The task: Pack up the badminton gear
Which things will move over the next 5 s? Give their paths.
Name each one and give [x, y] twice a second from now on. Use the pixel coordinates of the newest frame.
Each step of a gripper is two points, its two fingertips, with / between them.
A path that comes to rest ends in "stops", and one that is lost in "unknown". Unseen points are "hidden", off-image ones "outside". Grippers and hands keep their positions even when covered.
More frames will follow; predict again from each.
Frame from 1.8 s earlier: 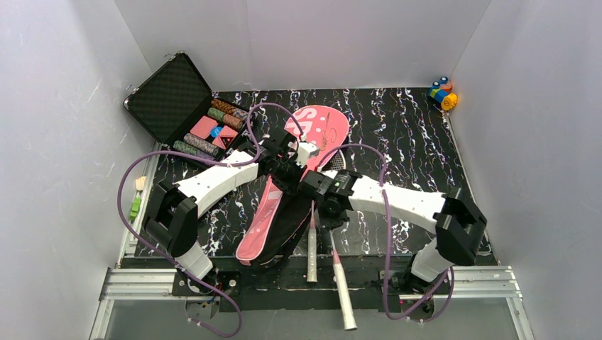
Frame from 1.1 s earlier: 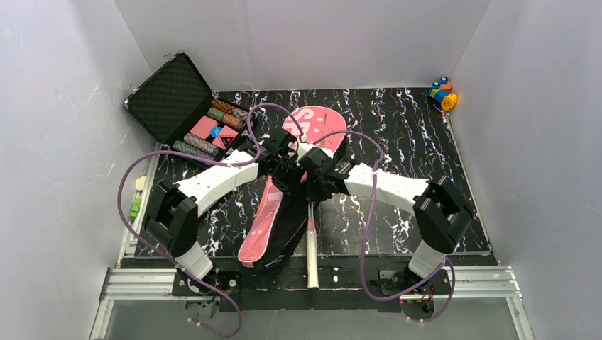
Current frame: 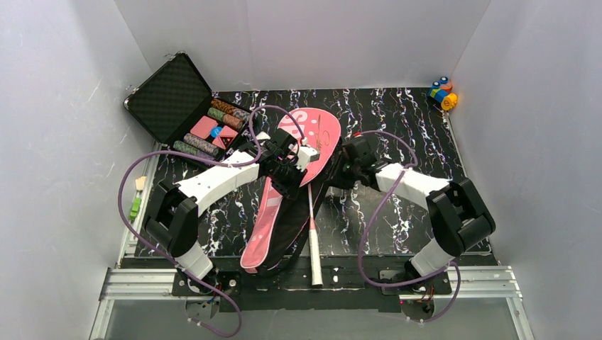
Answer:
pink racket bag: [293, 189] [293, 189] [293, 189] [293, 189] [292, 189] [291, 191] [294, 191] [306, 195] [308, 195] [311, 196] [313, 199]
robot's left gripper: [295, 199]/[295, 199] [296, 199]/[296, 199] [296, 199]/[296, 199] [296, 199]/[296, 199] [295, 200]/[295, 200] [295, 201]/[295, 201] [296, 201]/[297, 202] [299, 188]/[308, 197] [308, 193]/[318, 204] [308, 199]/[318, 212] [310, 202]/[316, 209]
robot's right gripper: [323, 181]/[330, 184] [319, 174]/[326, 178] [325, 167]/[332, 171] [326, 163]/[332, 168] [320, 170]/[325, 174] [312, 186]/[316, 190] [319, 195]/[319, 195] [323, 193]/[323, 193] [318, 184]/[318, 184] stops

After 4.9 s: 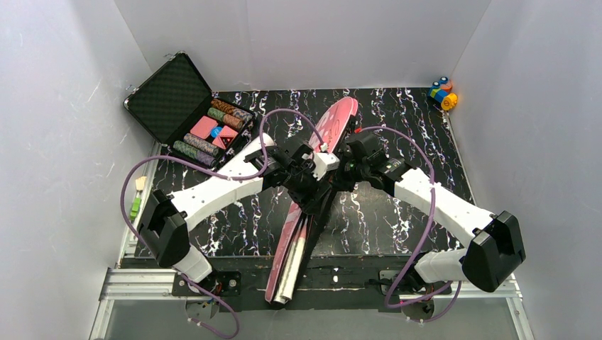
robot's left gripper: [309, 200]/[319, 213] [309, 204]/[309, 204] [305, 206]/[305, 206] [304, 206]/[304, 206] [303, 203]/[303, 203] stops
robot's right gripper: [318, 185]/[318, 185] [318, 186]/[318, 186] [340, 154]/[348, 162] [351, 153]/[361, 165] [357, 160]/[367, 173] [363, 160]/[372, 173] [364, 159]/[370, 173] [362, 155]/[368, 169] [367, 150]/[373, 164] [371, 147]/[377, 159] [368, 150]/[372, 156]

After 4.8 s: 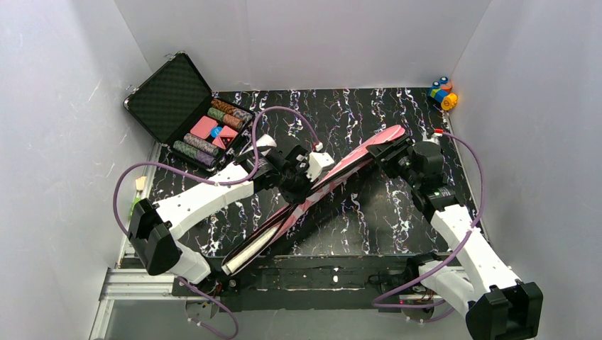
robot's right gripper: [369, 145]/[375, 155] [369, 151]/[372, 155] [371, 150]/[374, 154] [371, 151]/[374, 155] [372, 152]/[375, 157] [372, 153]/[375, 159] [374, 155]/[375, 157] [373, 160]/[373, 160] [367, 164]/[367, 164] [349, 169]/[349, 169] [311, 188]/[311, 188]

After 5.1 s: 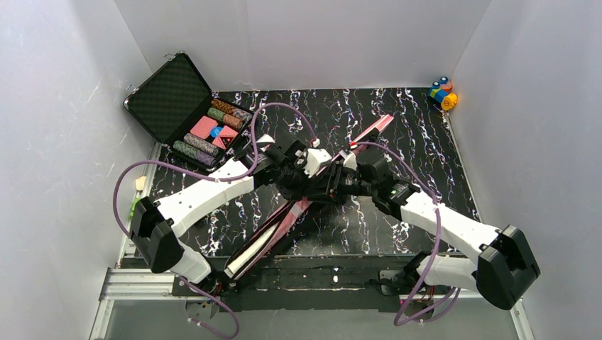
pink racket bag: [309, 197] [311, 176] [317, 176] [319, 175] [319, 175] [330, 183] [331, 188] [331, 191] [332, 194] [327, 190] [307, 162]
white-handled badminton racket 1: [309, 196] [310, 174] [317, 176] [319, 175] [320, 175] [331, 182] [331, 188] [331, 191] [332, 194] [331, 195] hidden
white-handled badminton racket 2: [309, 198] [312, 176] [318, 177] [320, 176] [321, 176] [332, 183] [332, 188] [332, 191] [333, 194] [332, 195] hidden
robot's left gripper: [300, 198]/[300, 198] [308, 170]/[308, 170] [315, 171]/[315, 171] [317, 171]/[317, 171] [310, 164]/[317, 166] [277, 132]/[294, 148] [273, 164]/[275, 194] [291, 140]/[289, 170] [301, 152]/[295, 166] [299, 155]/[299, 156] [295, 145]/[295, 145]
robot's right gripper: [304, 193]/[308, 198] [312, 178]/[328, 185] [288, 194]/[313, 193] [296, 195]/[315, 193] [311, 190]/[311, 190] [333, 201]/[333, 201] [339, 212]/[339, 212] [339, 216]/[339, 216] [340, 216]/[340, 216] [341, 217]/[341, 217] [353, 201]/[353, 201]

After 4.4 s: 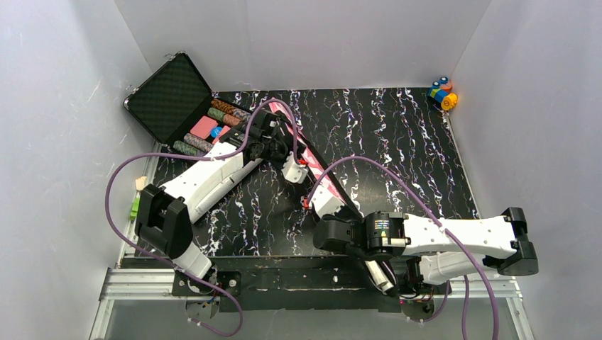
pink racket bag: [331, 195] [311, 168] [291, 140] [287, 181] [296, 201] stops
white-handled badminton racket 1: [331, 195] hidden hidden hidden [297, 199] stops
white-handled badminton racket 2: [332, 195] hidden hidden hidden [297, 199] stops
robot's left gripper: [303, 148]/[297, 160] [298, 152]/[298, 152] [276, 135]/[276, 135] [253, 171]/[253, 171] [259, 189]/[260, 189] stops
robot's right gripper: [340, 217]/[340, 217] [348, 209]/[348, 209] [352, 184]/[354, 184] [336, 175]/[356, 173] [311, 194]/[327, 192] [306, 198]/[316, 199] [301, 195]/[309, 197] [301, 194]/[306, 196] [303, 194]/[306, 195] [303, 194]/[303, 194] [304, 193]/[310, 196]

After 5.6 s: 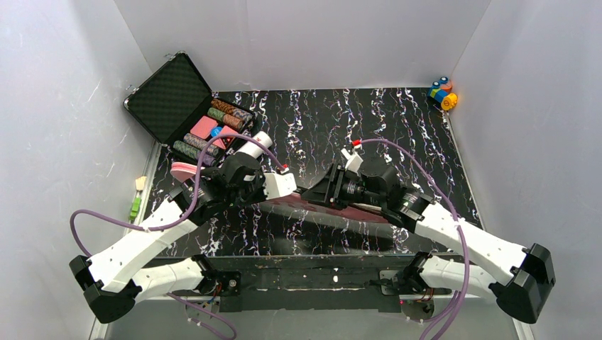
pink racket bag: [293, 197] [291, 195] [290, 195] [290, 196] [293, 195] [297, 195] [301, 197] [306, 199] [306, 199] [303, 193] [301, 177]
white-handled badminton racket 1: [293, 193] hidden hidden hidden [294, 190] [297, 191] hidden hidden hidden hidden [303, 172]
white-handled badminton racket 2: [293, 193] hidden hidden hidden [294, 190] [297, 191] hidden hidden hidden hidden [304, 174]
robot's left gripper: [259, 186]/[259, 187] [258, 185]/[258, 186] [258, 186]/[258, 186] [258, 186]/[258, 186] [259, 186]/[259, 187] [263, 186]/[263, 186] [263, 185]/[264, 190] [302, 169]/[309, 198] [330, 176]/[333, 202] [335, 194]/[335, 194] [322, 178]/[322, 179]
robot's right gripper: [302, 195]/[309, 200] [298, 193]/[304, 197] [298, 190]/[303, 194] [296, 188]/[299, 190] [297, 187]/[297, 187] [325, 185]/[325, 185] [350, 190]/[350, 190] [349, 193]/[349, 193] [350, 191]/[350, 191] [346, 191]/[346, 191] [353, 181]/[362, 181]

